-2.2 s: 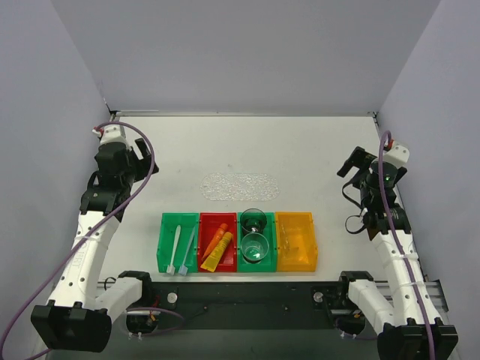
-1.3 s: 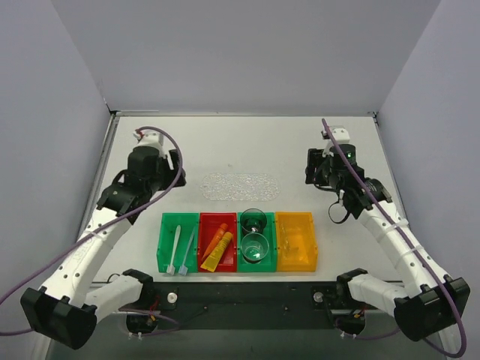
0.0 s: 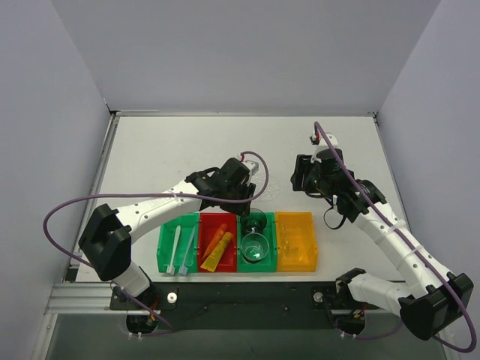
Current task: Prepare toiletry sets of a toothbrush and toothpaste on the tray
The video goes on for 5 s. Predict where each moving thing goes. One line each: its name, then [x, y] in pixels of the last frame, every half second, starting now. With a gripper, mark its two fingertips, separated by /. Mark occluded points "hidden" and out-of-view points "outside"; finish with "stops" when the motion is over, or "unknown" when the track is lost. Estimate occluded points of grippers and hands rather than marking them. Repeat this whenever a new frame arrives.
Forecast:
dark tinted cup: [253, 223] [253, 223] [252, 222] [252, 213] [246, 205] [237, 191] [213, 174] [205, 170] stops
clear cup with brown band: [254, 247] [254, 247] [254, 247] [255, 245] [255, 241] stops
clear acrylic toothbrush holder: [292, 241] [292, 241] [292, 241] [292, 239] [291, 233] [289, 227] [289, 227] [289, 227] [289, 227] [290, 231] [291, 236]
robot's left gripper: [238, 210]/[248, 213] [240, 215]/[246, 217] [242, 217]/[242, 217] [242, 205]/[242, 205] [234, 198]/[234, 198] [229, 186]/[229, 186] [199, 167]/[199, 167] [192, 164]/[192, 164] [192, 164]/[192, 164] [193, 166]/[193, 166] [196, 164]/[196, 164]
robot's right gripper: [292, 179]/[308, 178] [293, 181]/[308, 180] [294, 181]/[310, 180] [293, 174]/[311, 173] [270, 175]/[286, 173] [258, 175]/[274, 171] [299, 188]/[310, 188] [304, 206]/[312, 207] [302, 209]/[307, 210] [306, 215]/[311, 216] [308, 222]/[313, 222]

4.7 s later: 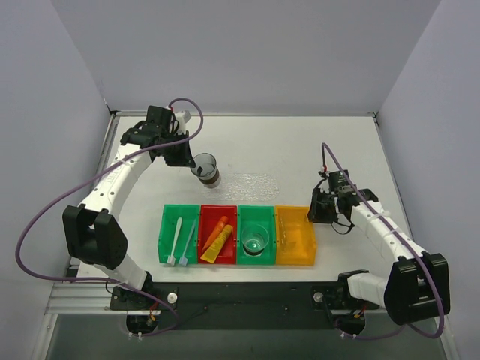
robot's left gripper: [194, 165]/[194, 165] [195, 166]/[195, 166] [190, 167]/[190, 167] [191, 170]/[191, 170] [192, 169]/[192, 169] [193, 168]/[193, 168] [193, 168]/[193, 168] [192, 167]/[195, 167] [190, 167]/[198, 167] [188, 166]/[202, 168] [182, 154]/[199, 156]
robot's right gripper: [307, 220]/[312, 221] [306, 219]/[316, 221] [313, 190]/[329, 193] [313, 180]/[330, 183] [309, 177]/[326, 180] [307, 176]/[324, 179] [307, 176]/[323, 179] [306, 176]/[323, 179] [305, 176]/[322, 179] [305, 177]/[321, 179] [303, 179]/[317, 181]

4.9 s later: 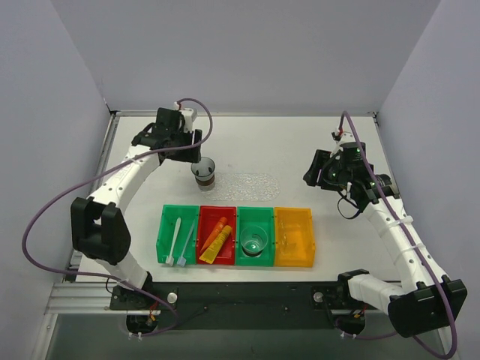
clear acrylic toothbrush holder: [290, 236] [290, 236] [290, 236] [290, 236] [290, 236] [290, 236] [290, 236] [291, 233] [289, 228] [286, 206] [284, 185]
robot's left gripper: [183, 156]/[200, 158] [182, 149]/[200, 151] [192, 152]/[210, 154] [194, 153]/[212, 154] [194, 153]/[212, 154] [194, 153]/[212, 154] [194, 154]/[212, 155] [193, 153]/[211, 155] [192, 150]/[210, 151] [206, 148]/[223, 147] [237, 148]/[250, 147]
robot's right gripper: [305, 178]/[319, 180] [291, 191]/[303, 190] [285, 214]/[293, 213] [281, 225]/[288, 224] [280, 227]/[286, 226] [280, 228]/[284, 227] [282, 227]/[285, 226] [285, 222]/[288, 222] [285, 217]/[288, 217] [282, 201]/[285, 200] [287, 175]/[290, 176]

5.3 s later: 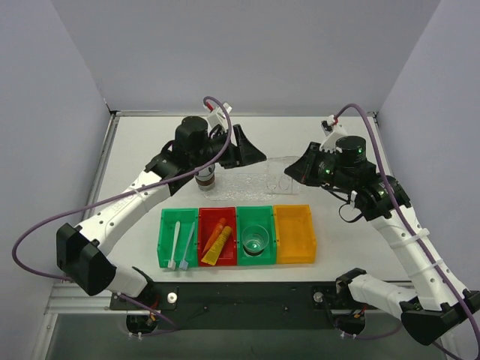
clear acrylic toothbrush holder: [282, 175] [282, 173] [282, 173] [281, 174] [276, 173] [265, 173] [257, 175] [248, 177] [242, 179] [240, 180] [239, 182]
robot's left gripper: [253, 158]/[265, 156] [261, 169]/[273, 166] [265, 168]/[274, 167] [269, 168]/[271, 168] [264, 168]/[266, 167] [248, 164]/[250, 164] [235, 164]/[238, 163] [233, 172]/[236, 172] [230, 172]/[233, 172] [226, 174]/[229, 174] [225, 174]/[228, 174]
robot's right gripper: [286, 170]/[288, 170] [287, 167]/[289, 167] [286, 167]/[289, 168] [285, 167]/[287, 168] [283, 170]/[293, 171] [290, 166]/[305, 168] [290, 160]/[306, 161] [288, 156]/[305, 156] stops

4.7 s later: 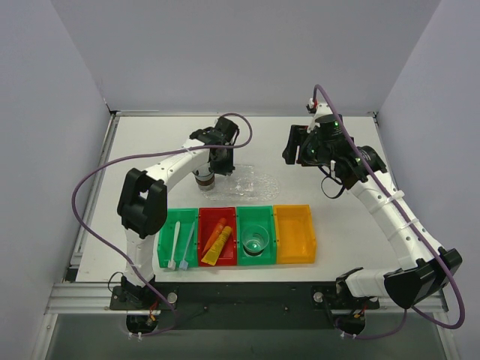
robot's left gripper: [226, 174]/[229, 174] [222, 173]/[229, 173] [224, 169]/[232, 170] [234, 166]/[244, 167] [242, 172]/[253, 173] [244, 176]/[254, 177] [246, 176]/[253, 177] [245, 175]/[248, 175] stops
robot's right gripper: [285, 154]/[303, 154] [284, 154]/[302, 154] [284, 154]/[302, 154] [286, 153]/[305, 153] [291, 155]/[309, 156] [293, 156]/[311, 157] [292, 156]/[311, 157] [292, 157]/[311, 158] stops

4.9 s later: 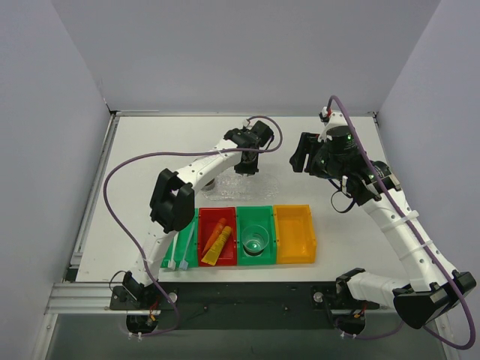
clear cup with brown band: [255, 240] [255, 240] [255, 240] [255, 240] [255, 240] [255, 240] [255, 240] [254, 240] [253, 239] [255, 237] [259, 224]
robot's left gripper: [243, 174]/[246, 175] [243, 174]/[246, 174] [238, 173]/[249, 174] [235, 169]/[248, 171] [233, 160]/[249, 161] [200, 150]/[217, 147] [186, 154]/[204, 151] stops
robot's right gripper: [292, 160]/[310, 161] [292, 161]/[310, 162] [293, 161]/[311, 162] [293, 161]/[312, 162] [294, 164]/[309, 164] [269, 199]/[275, 197] [260, 223]/[265, 220] [258, 229]/[264, 225] [258, 228]/[261, 227] [262, 229]/[265, 227] [268, 215]/[270, 213]

